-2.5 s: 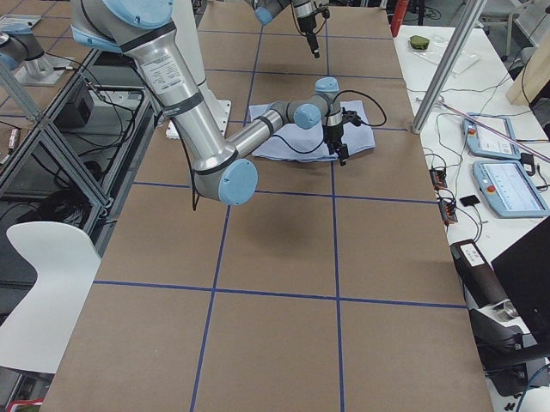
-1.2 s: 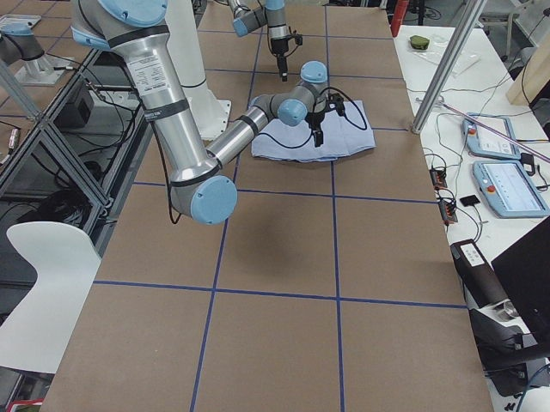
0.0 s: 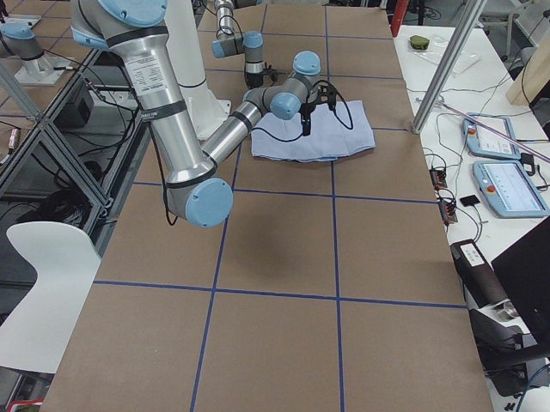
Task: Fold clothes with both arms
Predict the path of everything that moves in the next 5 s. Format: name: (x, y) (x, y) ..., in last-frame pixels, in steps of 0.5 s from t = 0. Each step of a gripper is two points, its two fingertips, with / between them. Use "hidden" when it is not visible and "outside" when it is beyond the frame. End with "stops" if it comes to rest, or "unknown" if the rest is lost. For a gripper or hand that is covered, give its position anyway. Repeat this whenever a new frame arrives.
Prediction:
robot's left gripper: (256, 107)/(258, 113) (256, 109)/(257, 112) (256, 109)/(256, 109) (260, 105)/(260, 105) (264, 104)/(264, 104) stops
robot's right gripper: (304, 116)/(306, 135) (304, 116)/(306, 135) (304, 117)/(304, 137) (295, 115)/(291, 133) (276, 118)/(269, 134) (261, 126)/(251, 139) (257, 132)/(243, 143) (259, 133)/(244, 143) (261, 134)/(247, 145) stops

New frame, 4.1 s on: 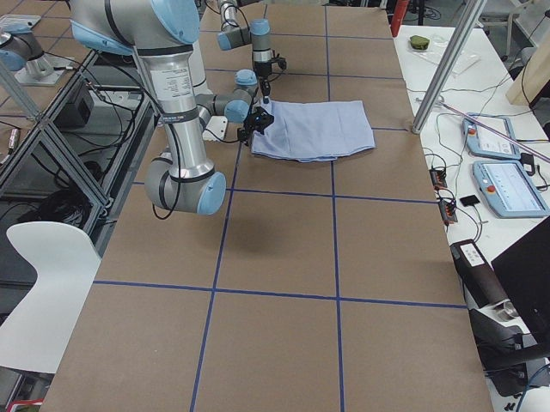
light blue cloth: (313, 130) (313, 130) (313, 130) (313, 130) (313, 130) (311, 129) (304, 126) (297, 122) (288, 120) stops
robot's left gripper: (266, 103)/(267, 103) (266, 102)/(266, 102) (266, 102)/(266, 102) (266, 102)/(266, 102) (267, 102)/(267, 102) (267, 101)/(267, 101) (264, 94)/(264, 94) (258, 81)/(258, 81) (240, 67)/(240, 67) (237, 64)/(237, 64) (263, 62)/(263, 62)
robot's right gripper: (262, 135)/(247, 145) (262, 137)/(248, 147) (262, 139)/(248, 149) (262, 139)/(248, 149) (258, 143)/(253, 147) (258, 141)/(257, 141) (256, 130)/(256, 131) (246, 115)/(245, 115) (235, 100)/(235, 101) (243, 97)/(243, 97) (269, 96)/(268, 96)

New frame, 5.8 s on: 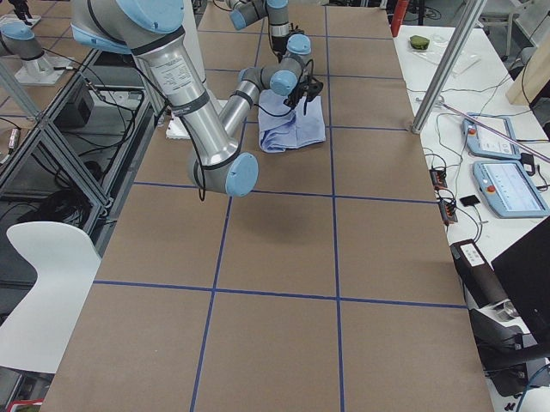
robot's left gripper: (286, 79)/(286, 79) (299, 82)/(299, 82) (308, 90)/(308, 90) (313, 88)/(313, 88) (318, 80)/(321, 85) (320, 71)/(325, 78) (322, 49)/(325, 57) (330, 20)/(328, 28) outside/(322, 4) outside outside
robot's right gripper: (296, 110)/(296, 110) (305, 116)/(305, 117) (308, 118)/(308, 118) (314, 118)/(313, 118) (327, 111)/(320, 119) (330, 104)/(320, 119) (337, 114)/(332, 131) (340, 142)/(343, 161) (332, 201)/(341, 224) (318, 235)/(328, 262) (306, 255)/(313, 285)

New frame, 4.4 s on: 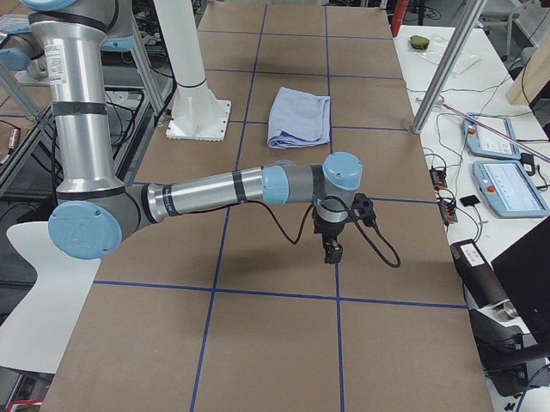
robot's right gripper: (319, 232)/(329, 259) (309, 251)/(316, 280) (301, 268)/(306, 298) (296, 276)/(300, 307) (297, 272)/(298, 303) (297, 273)/(297, 304) (299, 266)/(300, 297) stops

